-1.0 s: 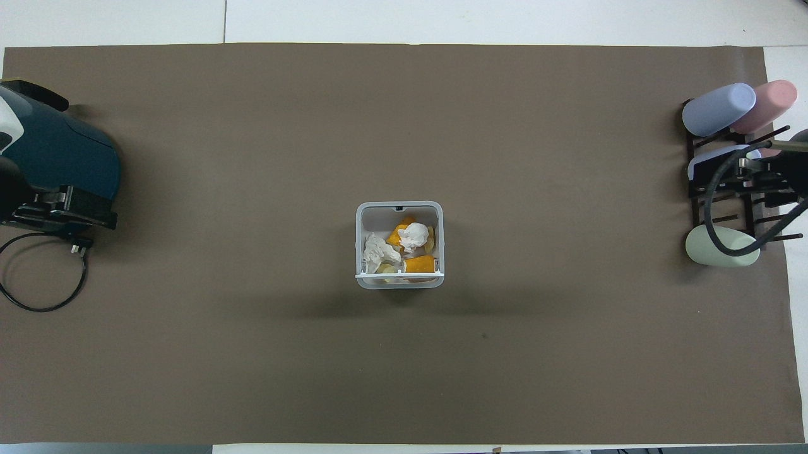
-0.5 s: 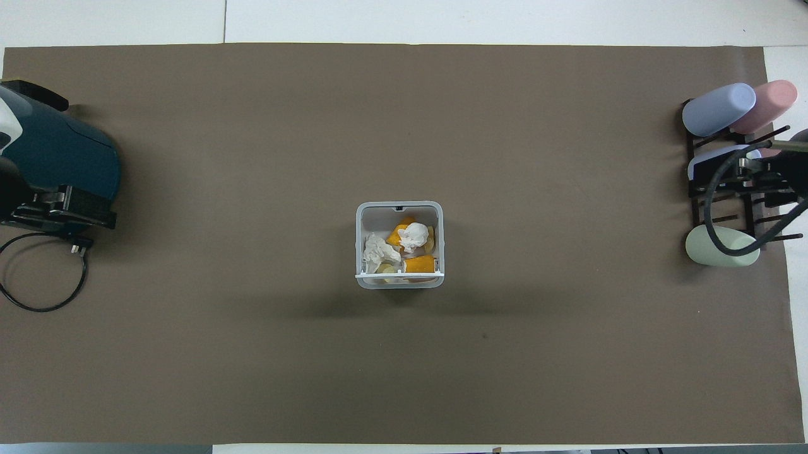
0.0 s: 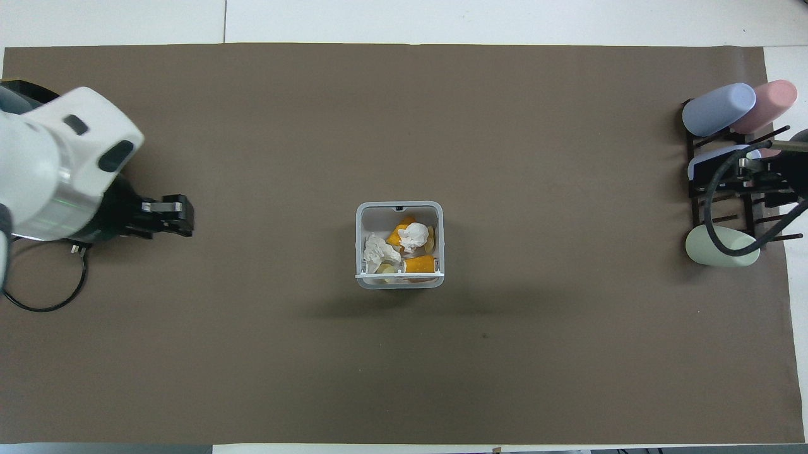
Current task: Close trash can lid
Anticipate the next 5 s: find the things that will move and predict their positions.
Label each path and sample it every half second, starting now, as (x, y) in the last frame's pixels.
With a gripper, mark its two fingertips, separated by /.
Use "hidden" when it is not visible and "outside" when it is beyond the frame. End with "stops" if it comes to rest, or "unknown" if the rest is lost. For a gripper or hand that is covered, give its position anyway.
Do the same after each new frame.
white trash can lid: (399, 276) (399, 276) (399, 276) (399, 274) (400, 264) (400, 250) stops
robot's left gripper: (183, 224)/(143, 227) (324, 315)/(323, 315) (388, 312)/(387, 312) (391, 289)/(390, 289) (386, 262)/(386, 262) (381, 228)/(381, 229) (380, 215)/(380, 215) (381, 214)/(381, 214) stops

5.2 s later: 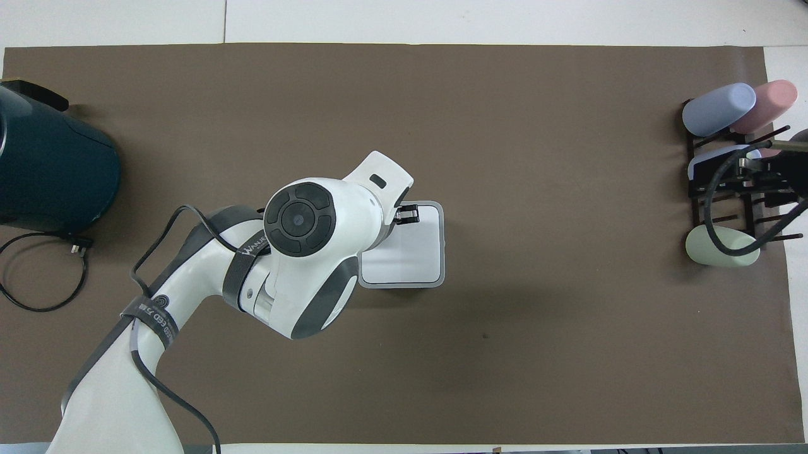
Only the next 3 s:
robot's left gripper: (389, 213)/(389, 213) (391, 214)/(390, 214) (367, 211)/(367, 211) (253, 207)/(225, 211) (115, 219)/(50, 222) (82, 238)/(10, 239) (97, 230)/(27, 229)

